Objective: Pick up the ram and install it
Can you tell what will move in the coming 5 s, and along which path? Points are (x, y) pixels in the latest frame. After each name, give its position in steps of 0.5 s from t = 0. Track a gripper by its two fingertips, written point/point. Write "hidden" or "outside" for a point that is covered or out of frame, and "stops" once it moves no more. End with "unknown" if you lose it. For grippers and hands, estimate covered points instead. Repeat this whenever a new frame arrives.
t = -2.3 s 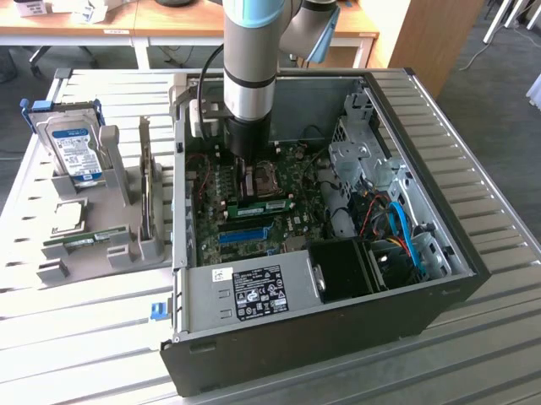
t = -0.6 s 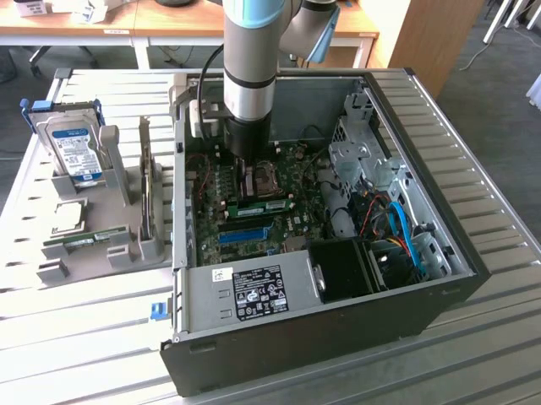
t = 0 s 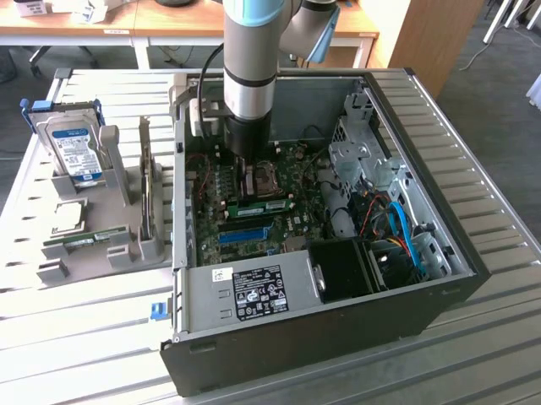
black two-finger gripper: (243, 206)/(243, 202) (243, 201)/(243, 198) (244, 196)/(244, 193) (244, 191)/(244, 187) (244, 186)/(244, 183) (245, 181)/(245, 178) (245, 176)/(245, 173) (245, 171)/(245, 168) (245, 167)/(245, 163) (246, 164)/(246, 161) (249, 163)/(249, 159)

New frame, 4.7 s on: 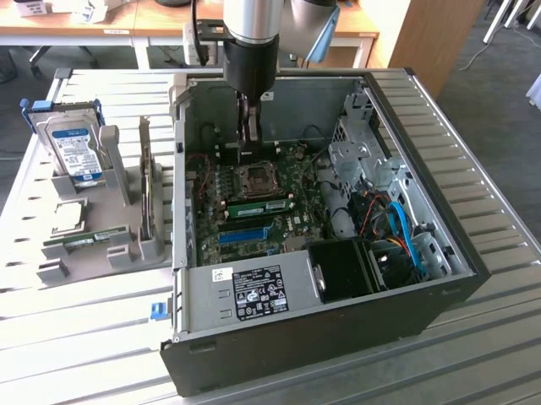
black two-finger gripper: (246, 163)/(246, 159) (251, 163)/(251, 159) (256, 162)/(256, 159) (261, 162)/(261, 159) (267, 162)/(267, 158) (273, 161)/(273, 158) stops

